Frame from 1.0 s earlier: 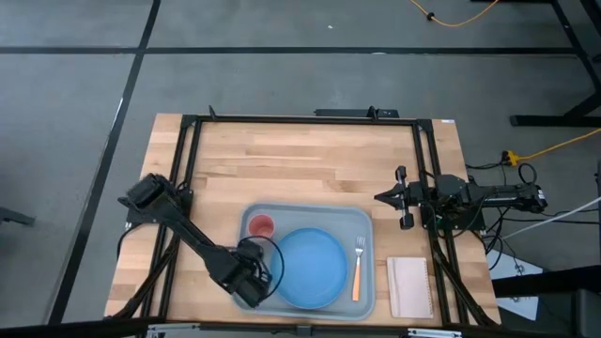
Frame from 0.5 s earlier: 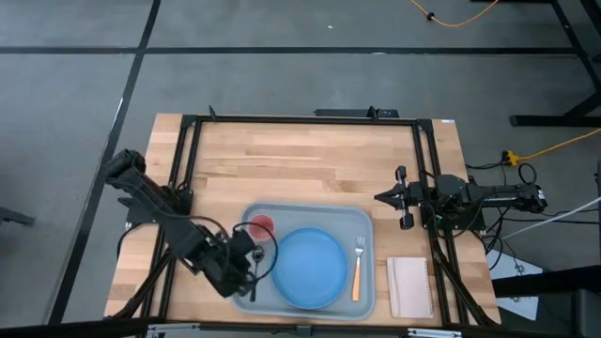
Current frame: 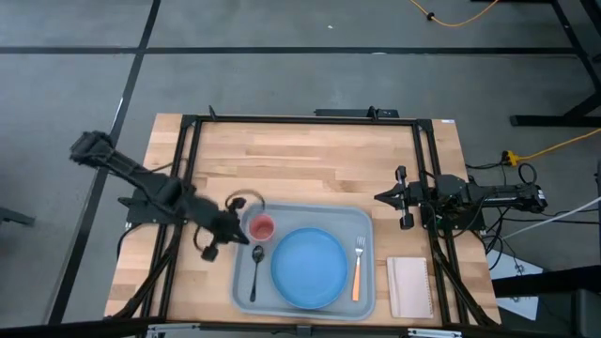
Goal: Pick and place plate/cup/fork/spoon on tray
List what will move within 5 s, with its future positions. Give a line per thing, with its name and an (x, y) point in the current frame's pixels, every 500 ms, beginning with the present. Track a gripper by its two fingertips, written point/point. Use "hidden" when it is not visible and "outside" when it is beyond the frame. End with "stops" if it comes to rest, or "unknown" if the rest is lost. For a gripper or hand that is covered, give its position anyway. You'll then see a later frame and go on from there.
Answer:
robot's left gripper: (250, 243)/(250, 243) (257, 204)/(257, 205) (263, 159)/(263, 160) (261, 168)/(261, 169) (242, 188)/(242, 189) stops

